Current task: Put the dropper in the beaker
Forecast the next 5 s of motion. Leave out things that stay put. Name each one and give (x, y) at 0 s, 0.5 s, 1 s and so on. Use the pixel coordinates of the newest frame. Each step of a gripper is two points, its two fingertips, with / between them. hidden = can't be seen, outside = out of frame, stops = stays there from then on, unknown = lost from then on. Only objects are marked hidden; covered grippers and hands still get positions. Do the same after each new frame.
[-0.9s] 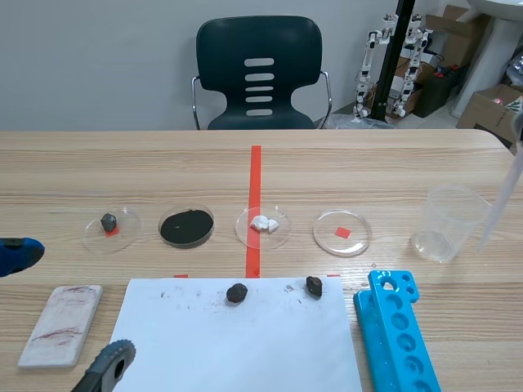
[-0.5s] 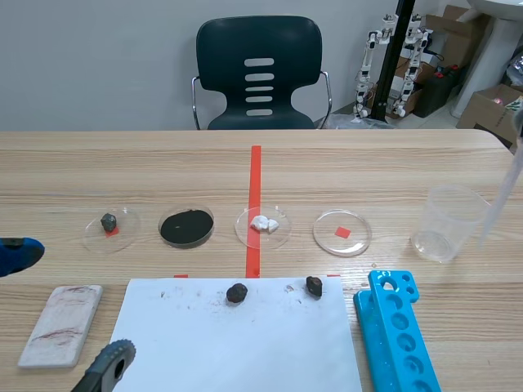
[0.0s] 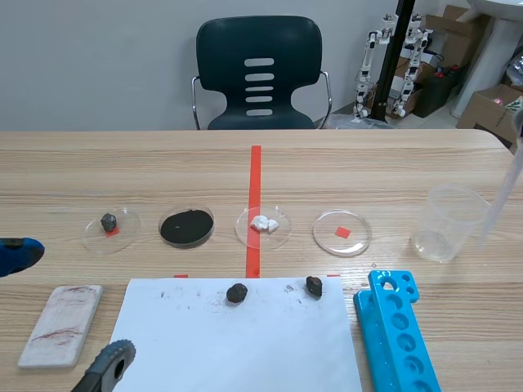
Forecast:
clear plastic dropper with red tape: (511, 176) (511, 175) (513, 150) (514, 133) (515, 122) (448, 183) (454, 202) (459, 201) (457, 200) (455, 200) (450, 199)
robot's right gripper: outside outside outside (520, 78)/outside (521, 78)/outside (447, 149)/(452, 148) (451, 171)/(459, 168) (420, 180)/(489, 159) stops

